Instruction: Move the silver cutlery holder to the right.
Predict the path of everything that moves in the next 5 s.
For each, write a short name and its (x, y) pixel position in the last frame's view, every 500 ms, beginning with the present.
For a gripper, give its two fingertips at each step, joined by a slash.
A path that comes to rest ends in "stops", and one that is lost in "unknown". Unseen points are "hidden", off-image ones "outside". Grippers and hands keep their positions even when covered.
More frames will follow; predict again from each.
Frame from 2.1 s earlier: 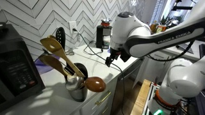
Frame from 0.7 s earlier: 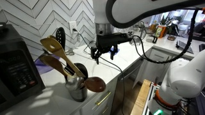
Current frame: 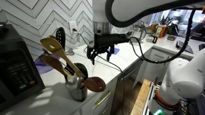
silver cutlery holder: (77, 90) (77, 90) (77, 90) (77, 90) (77, 90) (77, 90) (77, 90) (77, 90) (78, 88) (80, 81) (85, 64)
gripper: (107, 60)/(94, 64) (104, 60)/(91, 63) (93, 59)/(80, 62) (94, 61)/(81, 64) (94, 61)/(81, 64) (94, 64)/(81, 68) (95, 70)/(86, 73) (92, 74)/(86, 77) (88, 75)/(88, 75) (89, 71)/(89, 71) (93, 56)/(92, 56)

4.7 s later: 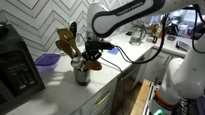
silver cutlery holder: (82, 74) (87, 54) (106, 40) (117, 38) (123, 38) (127, 41) (129, 39) (128, 39) (126, 33) (125, 34) (123, 35)
gripper: (92, 65)/(91, 65) (95, 48)/(95, 48) (115, 34)/(115, 34) (131, 32)/(130, 32) (131, 34)/(131, 34) (133, 39)/(133, 39) (135, 37)/(135, 37) (132, 40)/(132, 40) (132, 33)/(132, 33) (131, 32)/(131, 32) (128, 35)/(128, 35)

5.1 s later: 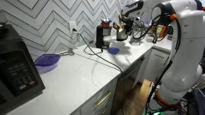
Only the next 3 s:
gripper: (127, 34)/(126, 34) (123, 33)/(123, 33) (125, 36)/(124, 36) (124, 37)/(124, 37) (121, 37)/(121, 37) stops

